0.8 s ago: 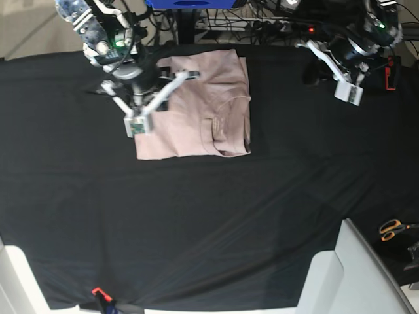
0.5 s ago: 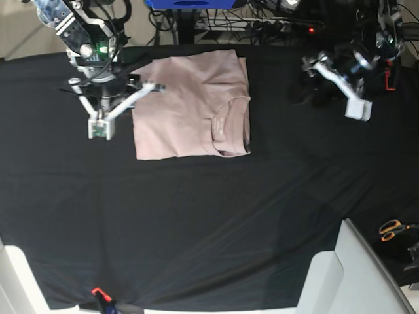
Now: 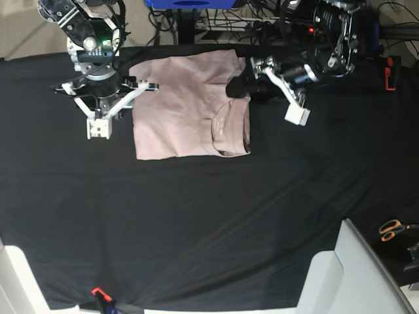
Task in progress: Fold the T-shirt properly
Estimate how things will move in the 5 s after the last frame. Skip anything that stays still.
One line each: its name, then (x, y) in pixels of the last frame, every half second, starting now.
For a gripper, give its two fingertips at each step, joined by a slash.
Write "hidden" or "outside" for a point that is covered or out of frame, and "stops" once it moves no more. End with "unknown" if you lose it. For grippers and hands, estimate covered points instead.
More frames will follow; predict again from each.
pink folded T-shirt: (192, 106) (195, 106) (205, 116) (211, 131) (197, 139) (184, 149) (183, 153) (190, 166) stops
robot's left gripper: (254, 100)/(231, 95) (212, 114)/(194, 109) (238, 123)/(235, 121) (220, 151)/(219, 147) (207, 165)/(207, 161) (179, 174)/(180, 170) (186, 177)/(187, 173) (187, 227)/(193, 185) (187, 249)/(196, 205) (207, 163)/(207, 163) (213, 115)/(213, 114)
robot's right gripper: (121, 122)/(106, 121) (102, 120)/(88, 118) (70, 117)/(58, 112) (84, 132)/(79, 130) (60, 126)/(56, 123) (61, 126)/(57, 123) (60, 127)/(56, 124) (61, 126)/(57, 123) (63, 122)/(59, 119) (63, 114)/(59, 111) (63, 108)/(59, 105)

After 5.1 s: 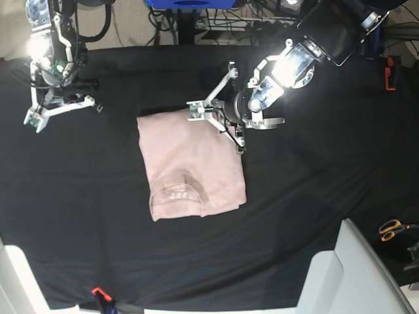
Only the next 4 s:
robot's left gripper: (218, 107)/(218, 107) (241, 148)/(241, 148) (309, 46)/(309, 46) (303, 23)/(303, 23) (304, 13)/(304, 12) (304, 13)/(304, 13) (304, 8)/(303, 8) outside outside
robot's right gripper: (63, 109)/(59, 106) (99, 120)/(94, 118) (141, 142)/(136, 142) (153, 135)/(148, 135) (134, 128)/(129, 128) (164, 143)/(159, 143) (150, 123)/(145, 122) (87, 68)/(82, 68) outside

